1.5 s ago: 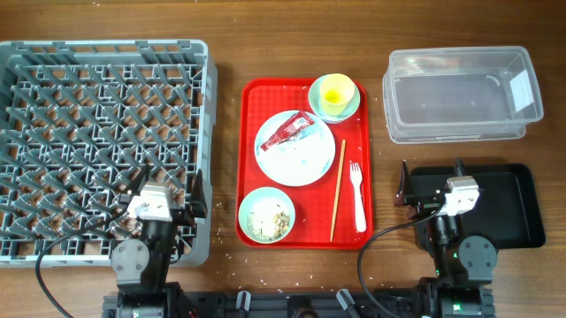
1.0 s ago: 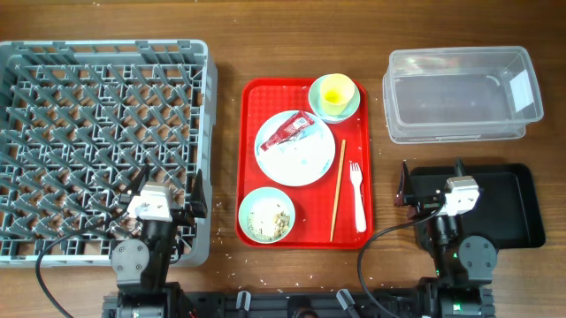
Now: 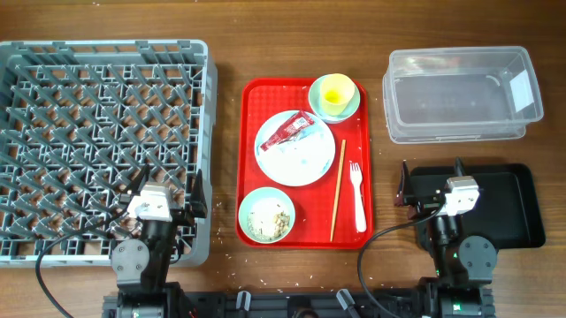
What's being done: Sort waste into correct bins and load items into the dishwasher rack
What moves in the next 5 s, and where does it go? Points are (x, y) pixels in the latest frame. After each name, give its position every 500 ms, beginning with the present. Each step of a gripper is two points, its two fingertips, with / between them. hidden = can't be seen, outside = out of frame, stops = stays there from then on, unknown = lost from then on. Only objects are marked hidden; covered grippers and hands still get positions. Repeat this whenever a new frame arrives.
white crumpled napkin: (305, 148) (305, 148) (305, 148) hidden hidden (305, 148) (306, 148) hidden hidden hidden (404, 95)
robot's right gripper: (404, 163)/(453, 159) (404, 163)/(453, 159) (401, 164)/(449, 158) (393, 180)/(399, 161) (286, 143)/(325, 136) (292, 148)/(305, 148) (307, 144)/(307, 144) (436, 85)/(436, 86) (404, 70)/(423, 76) (275, 169)/(296, 167) (280, 158)/(299, 153)

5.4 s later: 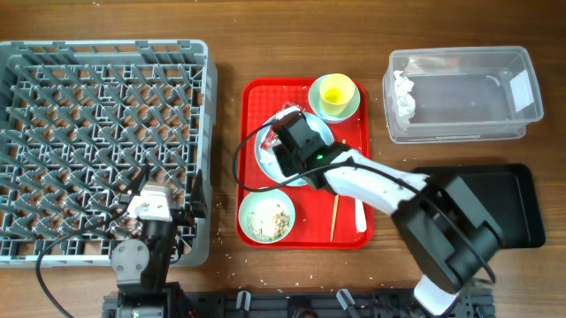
white crumpled napkin: (283, 154) (295, 145) (462, 60) (456, 82) (451, 104) stops
red wrapper: (280, 127) (285, 136) (291, 141) (291, 141) (291, 141) (294, 144) (332, 133) (444, 74) (443, 100) (443, 105) (443, 105)
robot's right gripper: (281, 151)/(300, 143) (306, 152)/(307, 152) (464, 75)/(469, 78) (355, 94)/(375, 98) (282, 134)/(296, 143) (292, 141)/(302, 149) (297, 140)/(298, 140) (471, 64)/(480, 77) (332, 87)/(351, 85) (265, 208)/(283, 202) (292, 211)/(307, 208)

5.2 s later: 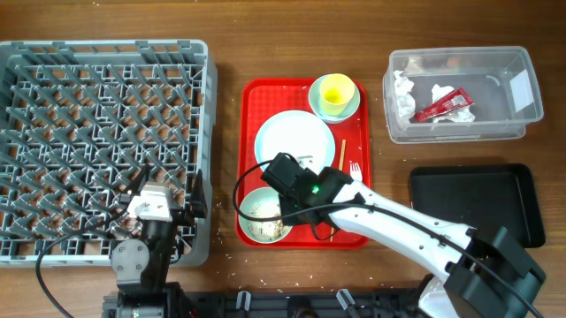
pale green bowl: (266, 215) (277, 214) (295, 211) (314, 208) (323, 208) (332, 208) (396, 201) (461, 194) (486, 185) (485, 176) (482, 173)
rice and food scraps: (269, 220) (279, 219) (298, 216) (316, 214) (325, 214) (333, 214) (399, 207) (465, 201) (492, 200) (491, 203) (483, 208)
robot's right gripper: (291, 209)/(305, 208) (302, 213)/(308, 212) (290, 182)/(311, 182) (285, 215)/(300, 214) (290, 218)/(291, 218) (304, 206)/(304, 206) (416, 150)/(416, 150) (478, 167)/(478, 167) (482, 169)/(482, 169) (499, 161)/(498, 162) (500, 159)/(500, 159)

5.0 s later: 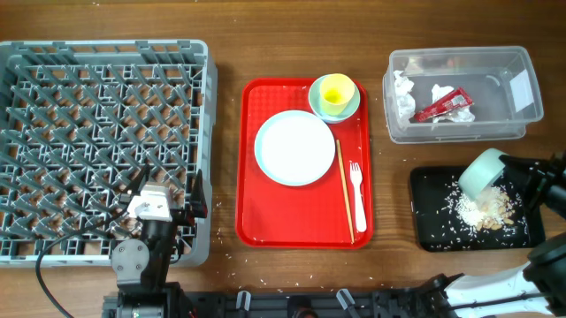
pale green bowl: (482, 173) (478, 174) (486, 184) (490, 178) (480, 175) (422, 169) (350, 187) (291, 207) (294, 208) (297, 209) (300, 209)
robot's left gripper: (150, 166)/(198, 171) (150, 166)/(198, 171) (150, 166)/(198, 171) (150, 166)/(198, 171) (150, 166)/(198, 171) (150, 166)/(198, 171) (150, 166)/(198, 171) (150, 166)/(198, 171) (150, 166)/(198, 171) (151, 165)/(199, 171) (222, 183)/(250, 233)
robot's right gripper: (500, 159)/(500, 159) (498, 158)/(498, 158) (508, 167)/(508, 167) (512, 164)/(511, 164) (510, 164)/(510, 164) (441, 159)/(441, 159) (300, 191)/(301, 191) (262, 196)/(288, 198) (362, 138)/(407, 160) (405, 121)/(453, 140) (405, 121)/(453, 139)

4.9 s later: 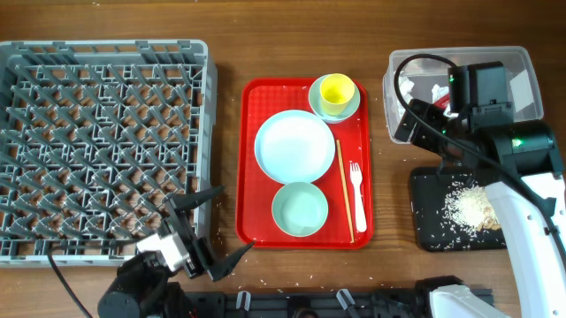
pale green bowl: (300, 209) (300, 209) (300, 209) (300, 209) (300, 209) (299, 210) (290, 206) (262, 174) (197, 148) (149, 136) (100, 124)
robot's left gripper: (222, 186)/(251, 237) (203, 152)/(238, 179) (238, 165)/(281, 182) (306, 200)/(341, 226) (313, 216)/(329, 223) (315, 222)/(326, 226) (319, 221)/(319, 221) (291, 168)/(291, 168) (157, 96)/(157, 96) (104, 103)/(104, 103) (98, 109)/(98, 109)

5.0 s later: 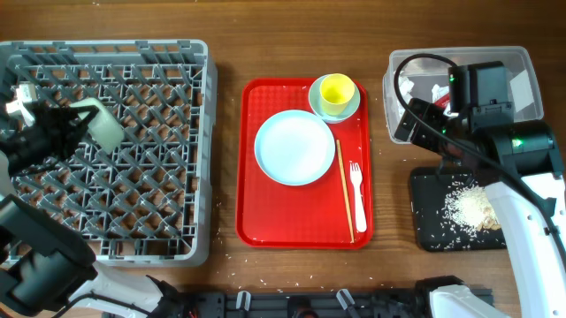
pale green bowl: (100, 124) (95, 141) (91, 157) (92, 162) (92, 162) (92, 163) (88, 170) stops
robot's left gripper: (98, 109)/(98, 109) (92, 123)/(92, 121) (80, 162)/(83, 144) (35, 148)/(35, 148) (91, 127)/(91, 127) (97, 153)/(97, 153) (56, 166)/(56, 166) (160, 95)/(163, 93) (289, 133)/(311, 142) (314, 166)/(333, 178) (313, 167)/(328, 177)

